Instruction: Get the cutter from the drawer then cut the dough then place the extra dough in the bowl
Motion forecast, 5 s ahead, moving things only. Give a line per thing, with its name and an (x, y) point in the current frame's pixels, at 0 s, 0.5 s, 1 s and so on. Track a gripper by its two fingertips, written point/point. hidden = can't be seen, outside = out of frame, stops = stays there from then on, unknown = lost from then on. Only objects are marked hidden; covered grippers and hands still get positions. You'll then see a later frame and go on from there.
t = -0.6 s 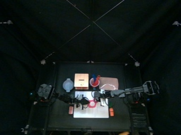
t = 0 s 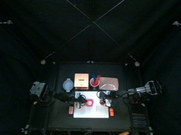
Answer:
pink dough ring: (89, 103) (89, 103) (89, 103) (89, 103) (89, 103) (89, 102) (89, 101) (85, 93) (75, 84) (70, 83) (69, 86)
left gripper: (87, 101)/(87, 101) (87, 102)/(87, 99) (87, 102)/(87, 98) (88, 103)/(88, 98) (89, 103)/(89, 99) (88, 102)/(88, 99) (88, 99)/(88, 98) (85, 92)/(85, 91) (75, 83)/(75, 82) (70, 82)/(70, 81) (69, 84)/(69, 83)
right gripper: (101, 102)/(101, 100) (99, 102)/(99, 98) (96, 101)/(96, 95) stops

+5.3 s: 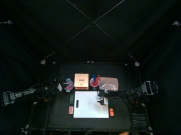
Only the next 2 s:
left gripper: (69, 84)/(69, 83) (69, 83)/(69, 83) (68, 83)/(67, 81) (68, 83)/(66, 81) (70, 86)/(69, 82)
right gripper: (97, 101)/(97, 95) (97, 101)/(97, 95) (97, 101)/(98, 95) (97, 101)/(97, 95) (93, 98)/(95, 92)

